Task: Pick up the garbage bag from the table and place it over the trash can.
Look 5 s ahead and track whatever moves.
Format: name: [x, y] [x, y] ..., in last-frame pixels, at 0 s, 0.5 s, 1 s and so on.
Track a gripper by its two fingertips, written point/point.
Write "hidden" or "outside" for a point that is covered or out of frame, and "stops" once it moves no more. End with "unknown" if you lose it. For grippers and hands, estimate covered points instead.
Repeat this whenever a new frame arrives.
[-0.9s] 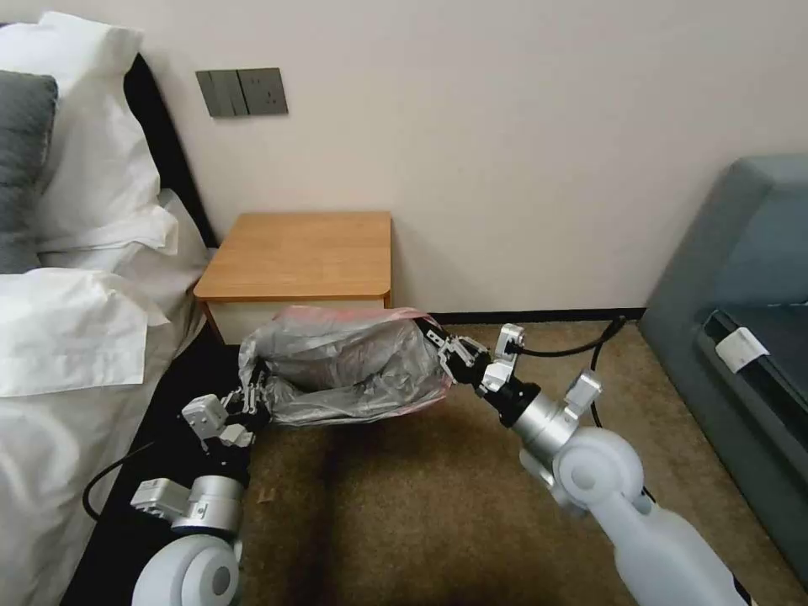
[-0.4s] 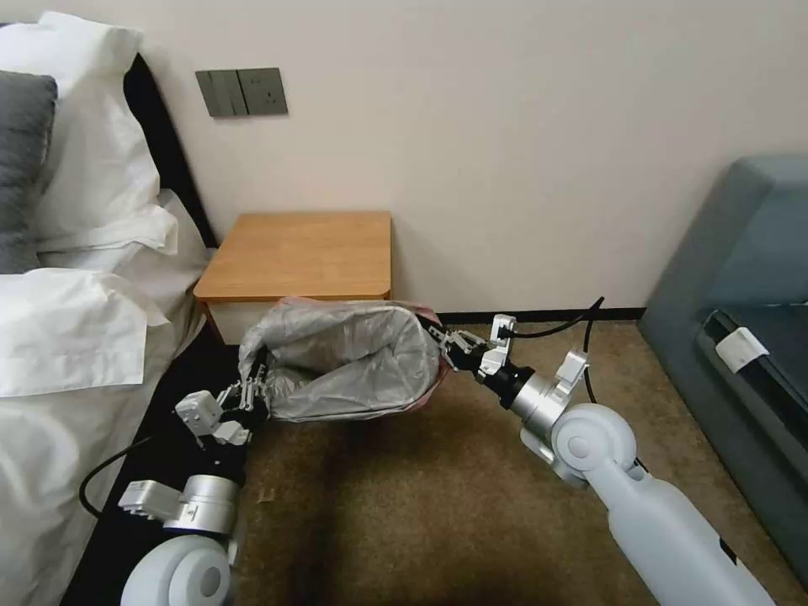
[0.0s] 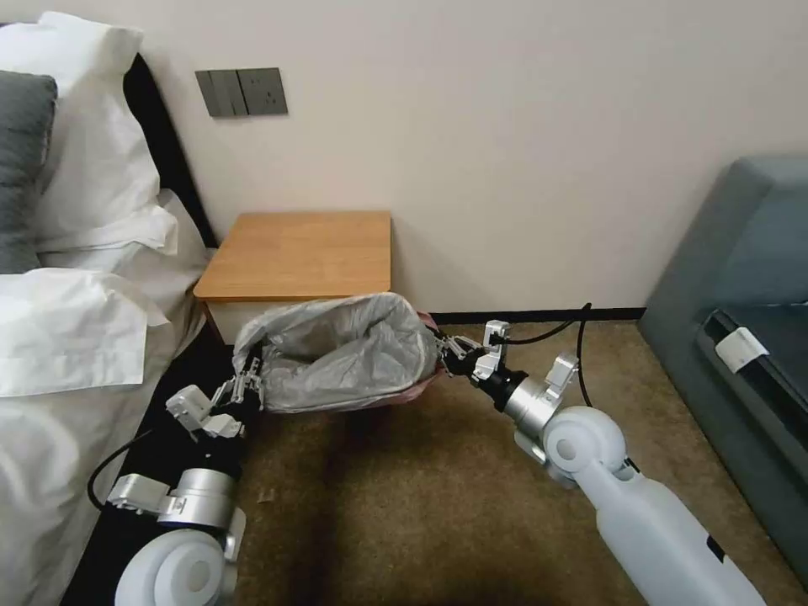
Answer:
gray plastic garbage bag: [337, 353] [331, 350] [327, 359] [341, 372] [365, 385] [370, 384] [375, 383] [376, 376] [376, 371] [374, 376] [365, 381]
light green trash can: hidden hidden hidden hidden [365, 388] [370, 386] [375, 385] [376, 379] [376, 375] [374, 378] [365, 383]
robot's left gripper: [254, 343]/[257, 342] [248, 343]/[251, 341] [245, 346]/[247, 343] [274, 355]/[278, 354] [294, 359]/[298, 359] [293, 354]/[298, 353] [303, 353]/[307, 352] [306, 345]/[311, 345] [303, 343]/[307, 342] [302, 351]/[306, 351] [291, 364]/[295, 363]
robot's right gripper: [418, 325]/[418, 325] [412, 324]/[412, 324] [440, 330]/[424, 339] [418, 309]/[386, 358] [337, 367]/[330, 389] [338, 375]/[338, 376] [348, 370]/[348, 370] [359, 363]/[359, 363] [365, 365]/[365, 365] [348, 359]/[348, 359] [384, 362]/[384, 362]

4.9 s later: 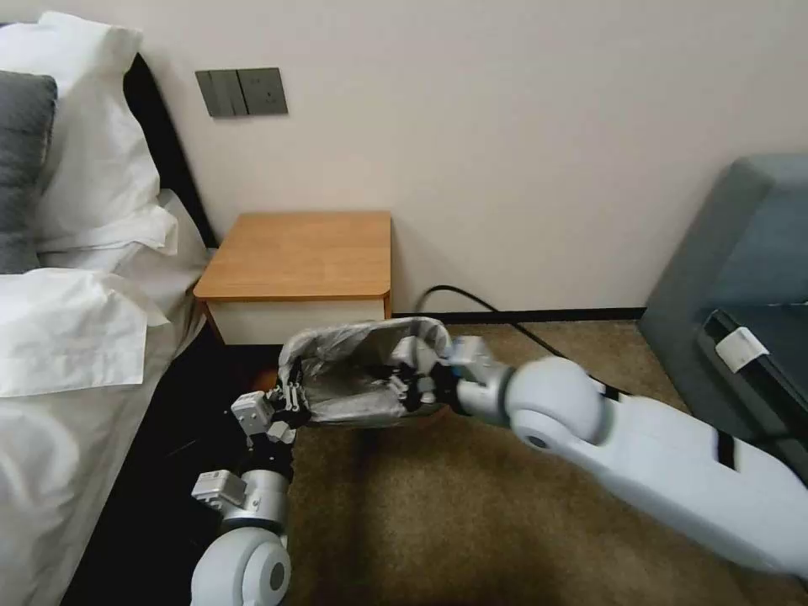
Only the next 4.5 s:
gray plastic garbage bag: [364, 372] [372, 413] [395, 453] [407, 472] [407, 470] stops
light green trash can: [364, 375] [371, 415] [395, 456] [407, 476] stops
robot's left gripper: [292, 358]/[297, 356] [301, 400]/[305, 399] [325, 437]/[329, 435] [335, 453]/[339, 451] [337, 454]/[341, 452] [324, 455]/[352, 448] [304, 456]/[356, 444] [280, 419]/[335, 410] [215, 394]/[282, 389] [218, 405]/[287, 400]
robot's right gripper: [373, 371]/[373, 372] [481, 308]/[473, 313] [554, 341]/[510, 350] [561, 339]/[497, 352] [552, 338]/[488, 350] [550, 340]/[488, 352] [545, 340]/[482, 352] [559, 343]/[496, 352] [612, 379]/[547, 384] [616, 371]/[551, 372]

